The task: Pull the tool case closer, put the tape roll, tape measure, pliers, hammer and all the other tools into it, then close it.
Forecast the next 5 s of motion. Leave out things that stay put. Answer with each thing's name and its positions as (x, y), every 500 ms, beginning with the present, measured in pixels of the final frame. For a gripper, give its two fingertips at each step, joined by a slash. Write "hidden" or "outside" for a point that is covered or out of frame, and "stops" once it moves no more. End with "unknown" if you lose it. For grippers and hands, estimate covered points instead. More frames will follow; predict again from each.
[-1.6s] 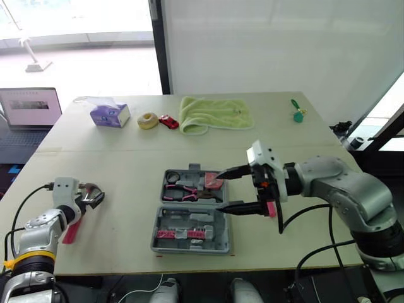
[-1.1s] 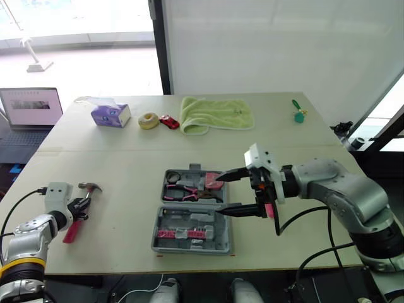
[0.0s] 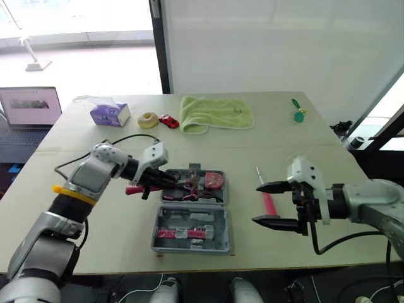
pink-handled hammer: (166, 184) (180, 202) (191, 217) (192, 222) stops
left gripper: (180, 179)/(179, 186) (192, 197)/(191, 204) (203, 214)/(202, 221) (205, 218)/(205, 225) (205, 218)/(203, 223) (191, 200)/(190, 206) (191, 219)/(190, 223) (193, 222)/(193, 226) (123, 212)/(136, 217) (81, 199)/(101, 207) (139, 177)/(150, 197)
right gripper: (256, 189)/(251, 219) (253, 190)/(247, 220) (251, 192)/(245, 221) (252, 192)/(246, 220) (251, 191)/(245, 220) (247, 192)/(243, 220) (246, 196)/(242, 223) (249, 201)/(246, 229) (301, 206)/(289, 223) (333, 200)/(314, 210) (290, 166)/(272, 178)

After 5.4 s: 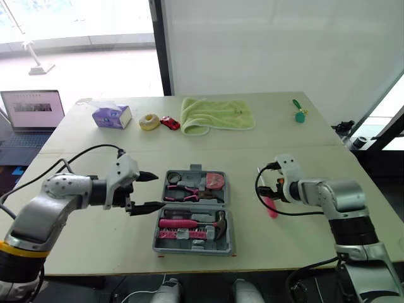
pink-handled screwdriver: (267, 194) (265, 193) (261, 199) (257, 205) (250, 209) (252, 211) (253, 211) (252, 211) (255, 210) (266, 208) (269, 208)
left gripper: (158, 178)/(166, 204) (157, 184)/(165, 210) (162, 185)/(169, 211) (166, 186)/(173, 213) (165, 186)/(173, 214) (167, 185)/(174, 213) (165, 186)/(172, 215) (158, 189)/(164, 219) (154, 189)/(163, 218) (155, 184)/(165, 211) (156, 181)/(167, 207)
right gripper: (273, 187)/(258, 191) (266, 189)/(259, 191) (261, 195)/(255, 198) (256, 202)/(251, 205) (250, 204)/(242, 206) (260, 191)/(256, 203) (258, 184)/(274, 205) (241, 201)/(265, 208) (249, 208)/(261, 210) (265, 207)/(265, 210) (267, 201)/(262, 205)

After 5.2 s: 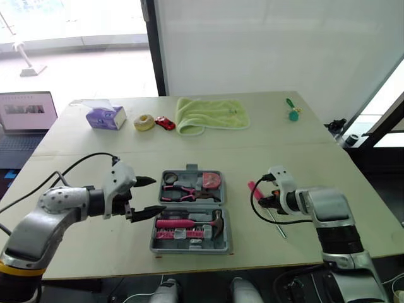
pink-handled screwdriver: (266, 208) (266, 209) (266, 209) (271, 206) (243, 190) (205, 220) (193, 234) (188, 240) (186, 243) stops
left gripper: (157, 181)/(167, 207) (162, 179)/(171, 205) (165, 178)/(173, 204) (162, 181)/(169, 207) (142, 195)/(149, 223) (132, 209)/(136, 240) (130, 213)/(133, 244) (129, 214)/(132, 245) (128, 213)/(131, 244) (130, 208)/(134, 238) (132, 207)/(134, 237)
right gripper: (264, 199)/(258, 203) (270, 199)/(255, 204) (270, 199)/(256, 205) (269, 199)/(264, 203) (238, 186)/(235, 193) (198, 218)/(196, 225) (186, 231)/(183, 241) (181, 237)/(176, 250) (178, 235)/(170, 251) (174, 233)/(172, 237) (175, 237)/(174, 241)

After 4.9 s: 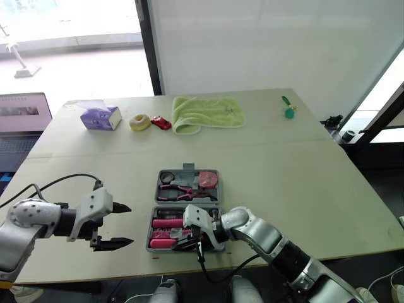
pink-handled hammer: (187, 223) (189, 223) (190, 222) (191, 222) (194, 224) (196, 228) (197, 234) stops
pink-handled screwdriver: (185, 244) (186, 243) (188, 243) (189, 242) (193, 246) (196, 250) (197, 256) (196, 258) stops
grey tool case: (186, 210) (188, 210) (190, 210) (192, 210) (194, 212) (197, 215) (196, 220) stops
pink and black pliers: (186, 194) (188, 193) (190, 193) (191, 193) (193, 195) (194, 198) (193, 203) stops
pink tape measure: (208, 179) (209, 179) (211, 179) (212, 179) (214, 181) (215, 183) (214, 187) stops
black tape roll: (167, 177) (169, 177) (170, 177) (172, 177) (173, 179) (173, 182) (171, 187) stops
left gripper: (132, 210)/(134, 240) (131, 195)/(137, 222) (145, 198)/(148, 214) (159, 201)/(159, 205) (164, 204)/(164, 206) (167, 208)/(166, 210) (166, 215)/(165, 217) (165, 217)/(164, 219) (165, 217)/(164, 220) (140, 213)/(141, 215) (185, 240)/(185, 244)
right gripper: (173, 244)/(172, 248) (182, 209)/(184, 212) (201, 206)/(202, 209) (219, 203)/(219, 205) (224, 204)/(224, 206) (225, 207)/(225, 208) (225, 210)/(225, 212) (226, 212)/(226, 214) (226, 214)/(226, 216) (261, 206)/(261, 209) (238, 193)/(239, 194)

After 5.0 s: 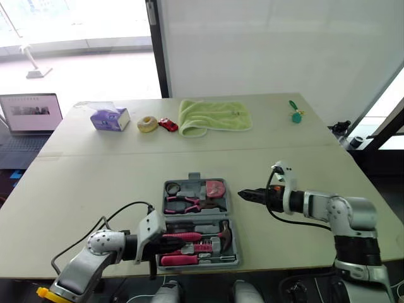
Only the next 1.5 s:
grey tool case: (198, 223) (198, 223) (197, 231) (197, 238)
left gripper: (185, 240)/(185, 244) (189, 247)/(189, 250) (152, 238)/(152, 241) (115, 228)/(115, 231)
right gripper: (238, 193)/(239, 194) (212, 182)/(213, 184) (218, 194)/(218, 196) (224, 206)/(224, 208)

